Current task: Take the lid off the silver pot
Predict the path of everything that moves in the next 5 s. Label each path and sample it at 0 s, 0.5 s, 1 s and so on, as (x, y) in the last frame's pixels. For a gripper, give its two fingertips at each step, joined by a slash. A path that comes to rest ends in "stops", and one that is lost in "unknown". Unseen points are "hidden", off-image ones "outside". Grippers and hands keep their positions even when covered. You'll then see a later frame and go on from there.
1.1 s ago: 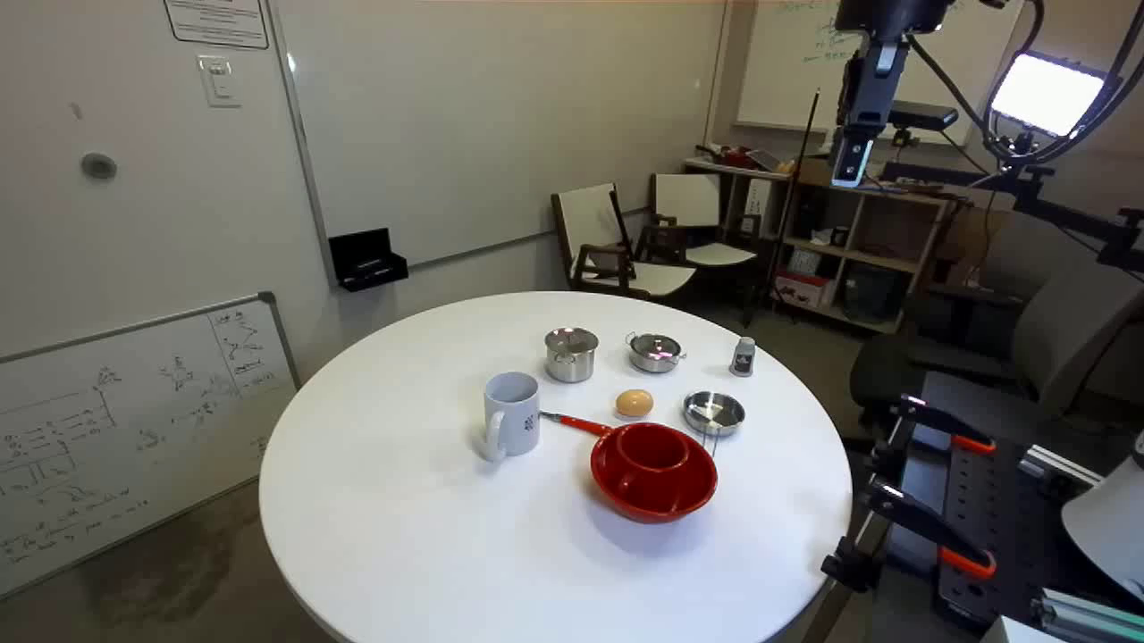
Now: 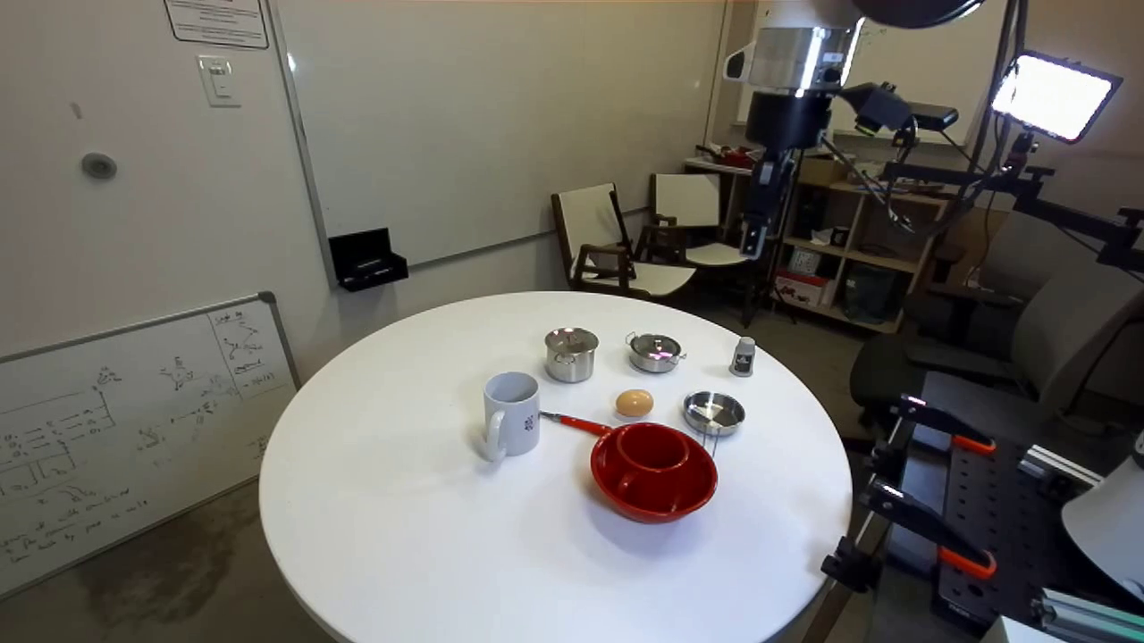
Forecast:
gripper: (758, 232)/(746, 256) (715, 266)/(701, 292) (691, 268)/(673, 293) (692, 269)/(672, 294) (692, 271)/(672, 296) (680, 295)/(652, 313) (670, 309)/(640, 325) (669, 315)/(639, 330) (674, 324)/(642, 338) (670, 335)/(647, 344) (658, 336)/(652, 338)

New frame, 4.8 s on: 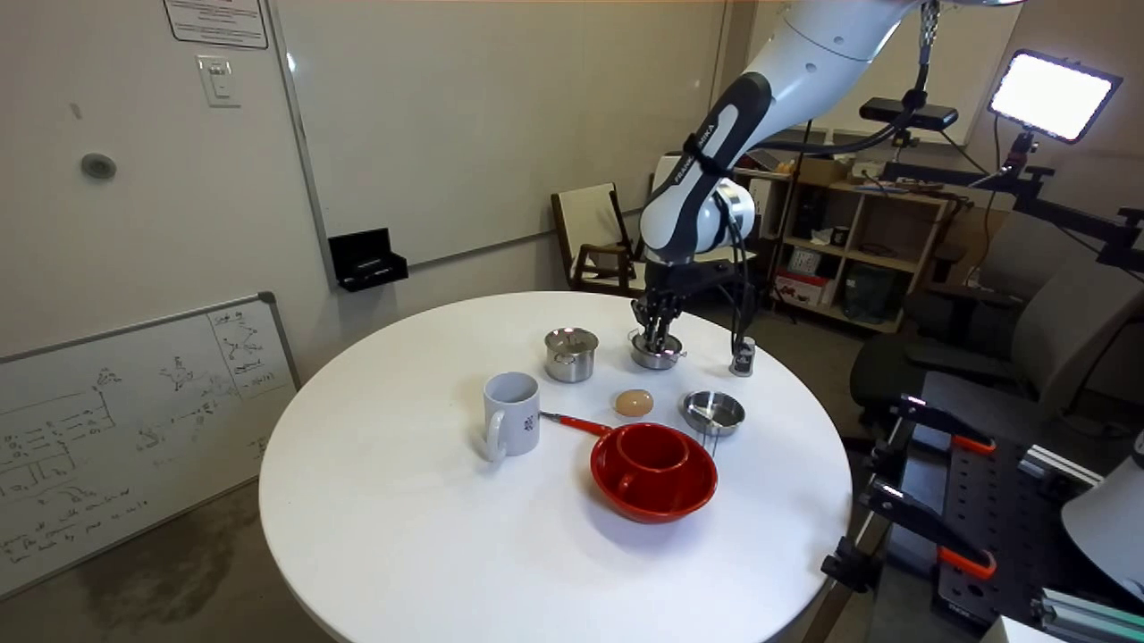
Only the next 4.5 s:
small silver pot lid: (656, 345) (654, 342) (651, 336) (642, 317) (626, 335) (631, 354) (631, 375) stops
gripper: (661, 336)/(650, 340) (658, 335)/(652, 338) (655, 324)/(648, 326) (646, 307)/(640, 309) (630, 326)/(624, 329) (637, 344)/(632, 347) (634, 365)/(629, 368) (633, 367)/(628, 370) (636, 364)/(623, 373) (637, 355)/(619, 367)

